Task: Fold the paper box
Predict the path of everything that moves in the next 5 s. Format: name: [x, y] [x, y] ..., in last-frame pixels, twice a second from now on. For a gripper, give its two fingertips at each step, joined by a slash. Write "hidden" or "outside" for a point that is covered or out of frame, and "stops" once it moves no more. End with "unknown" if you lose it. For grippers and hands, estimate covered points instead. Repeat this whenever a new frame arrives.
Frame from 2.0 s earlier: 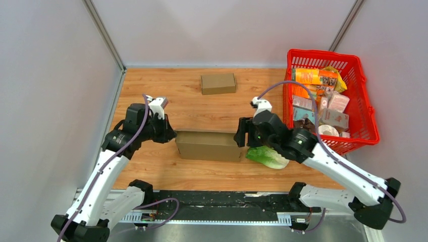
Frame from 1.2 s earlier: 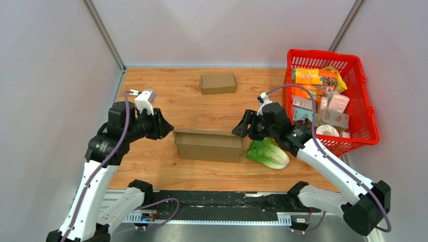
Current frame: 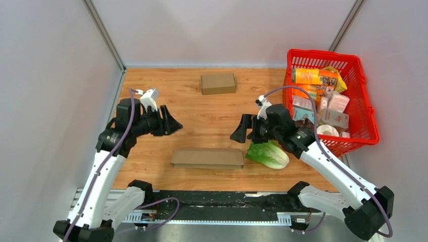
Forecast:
large brown cardboard box: [207, 158] [208, 175] [208, 175] [209, 173] [209, 152] [208, 147] [201, 146] [202, 142] [199, 141] [200, 138] [201, 142]
robot's left gripper: [175, 127]/[182, 126] [173, 162]/[183, 158] [177, 167]/[186, 163] [182, 166]/[190, 162] [181, 140]/[187, 136] [179, 137]/[184, 133] [172, 138]/[177, 135] [172, 144]/[175, 139] [178, 162]/[181, 156] [177, 156]/[180, 151] [170, 150]/[179, 145]
robot's right gripper: [230, 138]/[246, 137] [231, 166]/[247, 164] [228, 187]/[242, 183] [229, 192]/[241, 187] [227, 166]/[240, 169] [226, 153]/[236, 161] [220, 149]/[229, 159] [216, 132]/[230, 143] [208, 107]/[218, 116] [211, 111]/[222, 117] [221, 146]/[235, 143]

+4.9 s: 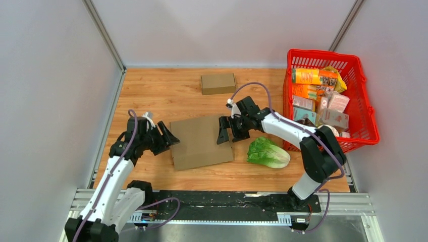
large brown cardboard box: [201, 142] [202, 140] [202, 140] [203, 141] [206, 143] [203, 130] [200, 135] [198, 139] [199, 141] stops
robot's left gripper: [170, 147]/[179, 141] [174, 155]/[184, 152] [168, 155]/[179, 152] [175, 153]/[185, 150] [177, 148]/[183, 146] [175, 123]/[181, 123] [164, 131]/[175, 127] [169, 148]/[169, 148] [169, 152]/[169, 152] [170, 144]/[170, 144] [162, 140]/[162, 140]
robot's right gripper: [218, 142]/[233, 141] [223, 151]/[235, 144] [220, 151]/[231, 143] [220, 151]/[230, 144] [227, 157]/[235, 157] [220, 150]/[229, 157] [214, 142]/[228, 147] [208, 104]/[214, 103] [201, 109]/[204, 107] [201, 118]/[202, 118] [207, 118]/[208, 118]

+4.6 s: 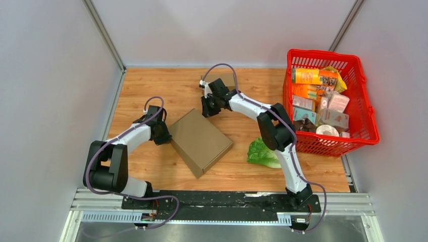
robot's left gripper: [169, 141]/[169, 141] [162, 138]/[162, 138] [168, 132]/[168, 132] [175, 150]/[175, 150] [190, 167]/[190, 167] [193, 168]/[193, 168] [190, 168]/[190, 168] [192, 170]/[192, 170] [195, 174]/[195, 174] [189, 169]/[189, 169] [193, 176]/[193, 176]
robot's right gripper: [203, 118]/[204, 117] [206, 117]/[208, 117] [205, 116]/[206, 116] [226, 132]/[231, 131] [226, 136]/[229, 136] [229, 140]/[231, 140] [233, 143]/[235, 143] [231, 148]/[232, 148] [231, 153]/[233, 153] [234, 152]/[236, 151] [230, 156]/[231, 155]

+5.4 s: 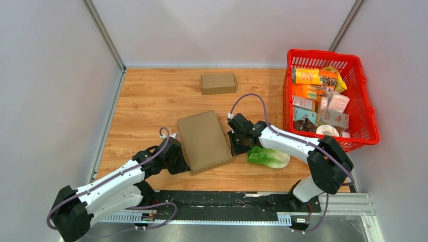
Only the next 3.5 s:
large brown cardboard box: [205, 142] [203, 142] [198, 143] [182, 132] [180, 130] [183, 124] [180, 113] [171, 101]
robot's left gripper: [189, 169]/[189, 169] [190, 172]/[190, 172] [188, 175]/[188, 175] [178, 163]/[180, 162] [188, 152]/[188, 152] [200, 150]/[200, 150] [183, 131]/[184, 130] [167, 114]/[169, 113]
robot's right gripper: [232, 155]/[234, 154] [232, 155]/[233, 155] [223, 156]/[224, 156] [212, 133]/[219, 132] [224, 126]/[240, 122] [218, 136]/[234, 132] [196, 122]/[204, 124] [185, 104]/[193, 106]

